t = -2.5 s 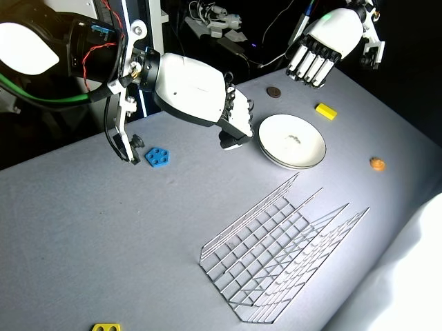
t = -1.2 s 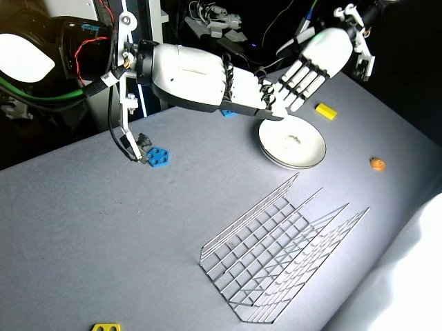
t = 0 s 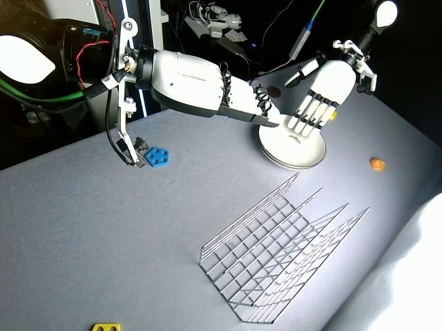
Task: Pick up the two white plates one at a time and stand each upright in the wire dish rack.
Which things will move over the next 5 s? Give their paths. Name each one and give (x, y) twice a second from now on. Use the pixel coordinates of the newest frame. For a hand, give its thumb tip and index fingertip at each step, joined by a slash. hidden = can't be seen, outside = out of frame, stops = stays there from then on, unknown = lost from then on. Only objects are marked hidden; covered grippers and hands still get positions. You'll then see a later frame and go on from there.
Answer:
white plate: (292, 141) (292, 141) (292, 141) (286, 143) (279, 146) (282, 146) (285, 146) stops
left robot hand: (202, 105)/(274, 112) (202, 106)/(274, 113) (204, 109)/(269, 114) (211, 137)/(278, 124) (219, 152)/(284, 134) (232, 156)/(292, 135) (244, 160)/(301, 136) (259, 166)/(308, 142) (263, 160)/(300, 145) (262, 157)/(293, 146) (261, 157)/(290, 147)
right robot hand: (287, 85)/(290, 126) (286, 87)/(289, 128) (285, 88)/(288, 129) (269, 93)/(278, 136) (260, 97)/(271, 135) (262, 97)/(272, 135) (263, 97)/(274, 135) (265, 96)/(275, 135) (265, 96)/(275, 135) (268, 95)/(279, 132) (280, 83)/(291, 124)

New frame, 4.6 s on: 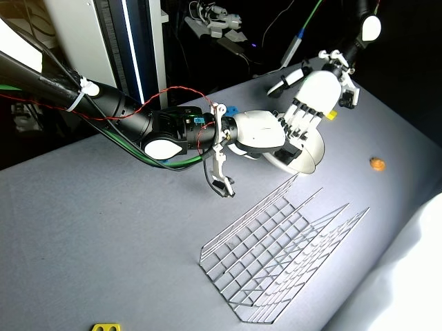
white plate: (285, 146) (285, 148) (283, 141) (285, 137) (289, 127) (297, 108) (297, 112) (287, 126) (280, 150) (278, 168) (277, 187)
left robot hand: (261, 156)/(291, 146) (260, 157)/(290, 147) (260, 151)/(290, 139) (265, 140)/(297, 130) (271, 123)/(305, 115) (278, 95)/(313, 94) (280, 90)/(315, 93) (273, 100)/(309, 102) (266, 119)/(305, 121) (266, 139)/(308, 141) (266, 160)/(310, 161)
right robot hand: (269, 94)/(280, 132) (282, 80)/(294, 122) (291, 64)/(305, 109) (295, 59)/(311, 104) (298, 56)/(315, 102) (303, 53)/(318, 103) (307, 53)/(319, 104) (304, 53)/(317, 103) (297, 54)/(311, 105) (291, 67)/(306, 116) (284, 80)/(300, 126)

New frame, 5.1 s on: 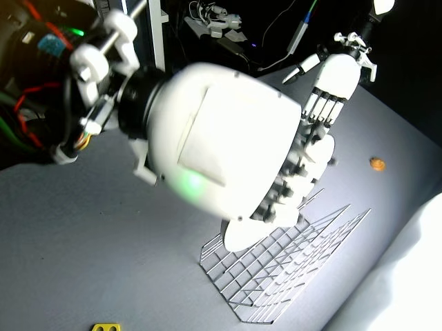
white plate: (276, 190) hidden hidden hidden (297, 239) (298, 246) (299, 249) (299, 253) (296, 258) (292, 261) (291, 261)
wire dish rack: (280, 252) (281, 253) (281, 254) (282, 254) (281, 254) (281, 254) (281, 254) (281, 254) (285, 258) (288, 261) (288, 261)
left robot hand: (266, 164)/(311, 165) (273, 179)/(318, 188) (280, 194)/(326, 210) (287, 202)/(330, 224) (292, 206)/(331, 232) (301, 219)/(331, 244) (303, 223)/(331, 248) (301, 228)/(330, 254) (297, 233)/(333, 268) (293, 237)/(338, 280) (293, 234)/(344, 279)
right robot hand: (283, 83)/(299, 128) (285, 86)/(302, 131) (288, 90)/(304, 134) stops

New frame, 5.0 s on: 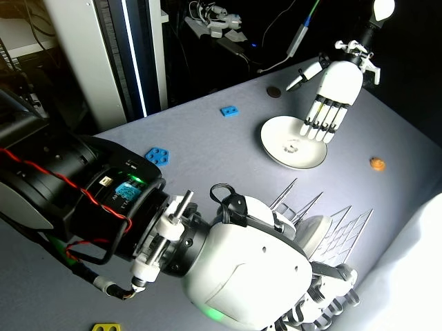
white plate: (294, 142) (294, 142) hidden hidden (304, 138) (304, 138) (304, 138) (305, 138) (303, 137) (292, 139) (293, 128)
left robot hand: (293, 234)/(344, 279) (285, 198)/(354, 234) (283, 163)/(342, 174) (278, 148)/(338, 133) (273, 134)/(334, 91) (277, 140)/(333, 106) (281, 147)/(332, 122) (285, 154)/(331, 137) (282, 152)/(317, 141) (271, 152)/(306, 139) (273, 132)/(312, 125)
right robot hand: (287, 90)/(302, 134) (288, 91)/(305, 135) (287, 93)/(305, 135) (286, 92)/(303, 136) (285, 92)/(302, 137) (284, 92)/(302, 137) (284, 92)/(302, 137) (284, 92)/(302, 137) (284, 92)/(303, 136) (285, 88)/(305, 134) (295, 82)/(314, 131)

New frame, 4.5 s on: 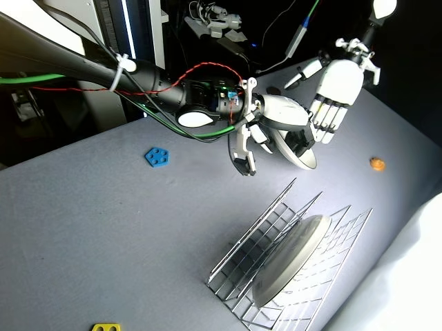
white plate: (291, 261) (291, 261) (291, 261) (291, 261) (291, 261) (291, 261) (297, 263) (302, 265) (307, 268) (310, 268) (314, 269)
white plate: (292, 139) (293, 128) (294, 118) (313, 102) (316, 132) (299, 160) (296, 179) (293, 199) (290, 218) (290, 221) (291, 224)
wire dish rack: (288, 261) (288, 261) (288, 261) (288, 261) (288, 261) (288, 261) (293, 263) (297, 265) (302, 267) (305, 268) (307, 269)
left robot hand: (271, 152)/(306, 139) (273, 132)/(312, 125) (276, 112)/(318, 110) (294, 84)/(335, 93) (303, 99)/(338, 112) (287, 124)/(322, 139) (288, 145)/(322, 162) (290, 165)/(323, 186) (292, 186)/(323, 210) (291, 191)/(321, 214) (290, 195)/(319, 218)
right robot hand: (285, 88)/(305, 134) (295, 82)/(314, 131) (304, 77)/(323, 129) (306, 79)/(326, 128) (306, 79)/(326, 128) (305, 79)/(325, 128) (303, 79)/(323, 128) (301, 80)/(321, 129) (299, 80)/(320, 129) stops

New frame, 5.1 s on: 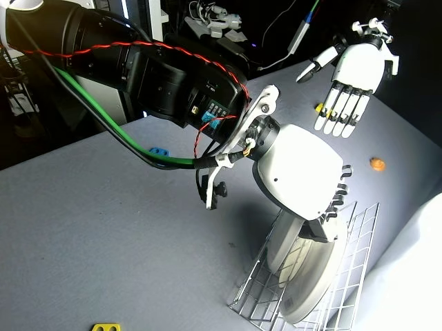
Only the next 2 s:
white plate: (291, 225) (300, 214) stops
left robot hand: (289, 196)/(318, 219) (288, 192)/(352, 221) (289, 189)/(367, 215) (278, 186)/(366, 213) (273, 172)/(369, 179)
right robot hand: (297, 81)/(317, 130) (295, 80)/(314, 128) (294, 80)/(311, 128) (291, 79)/(309, 126) (288, 75)/(306, 123)

